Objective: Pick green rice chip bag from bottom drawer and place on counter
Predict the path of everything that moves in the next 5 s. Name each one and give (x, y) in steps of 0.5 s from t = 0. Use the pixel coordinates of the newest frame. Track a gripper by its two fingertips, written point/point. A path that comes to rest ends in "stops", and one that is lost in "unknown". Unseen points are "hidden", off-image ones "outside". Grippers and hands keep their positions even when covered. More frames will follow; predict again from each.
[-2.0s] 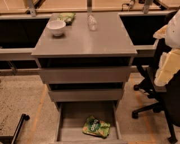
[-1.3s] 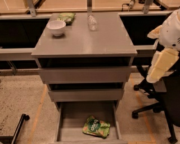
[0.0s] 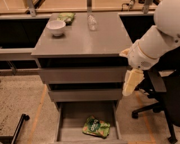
robot gripper: (126, 94)/(120, 54) (120, 103)/(116, 65) (113, 118)/(112, 82) (114, 119)/(114, 83) (111, 123)/(111, 90) (106, 130)/(108, 99) (102, 133)/(107, 105) (103, 129)/(110, 104) (103, 128)/(110, 106) (102, 129)/(109, 108) (102, 129)/(109, 110)

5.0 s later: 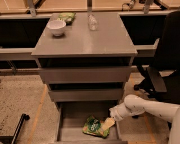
green rice chip bag: (96, 127) (96, 127) (96, 127) (96, 127) (96, 127) (96, 127) (96, 127) (95, 128) (94, 129) (94, 128) (94, 124)
robot gripper: (102, 129)/(109, 110) (101, 130)/(107, 111) (99, 130)/(105, 113) (98, 131)/(105, 114) (97, 132)/(104, 117) (96, 132)/(101, 121) (94, 132)/(99, 125) (95, 132)/(98, 126) (95, 131)/(98, 126) (95, 129)/(98, 126) (95, 125)/(98, 122)

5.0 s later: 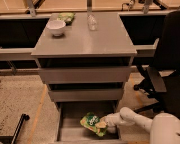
green rice chip bag: (94, 124) (96, 115) (97, 104) (97, 94) (97, 87) (96, 81) (93, 69) (88, 45) (86, 33) (86, 34) (89, 32)
robot gripper: (95, 125)/(98, 122) (98, 117)/(101, 112) (101, 107)/(103, 100) (101, 97)/(105, 89) (101, 90)/(105, 81) (101, 85)/(105, 76) (100, 73)/(103, 62) (96, 50)/(99, 37) (93, 39)/(96, 25) (92, 39)/(96, 26) (93, 37)/(97, 25)

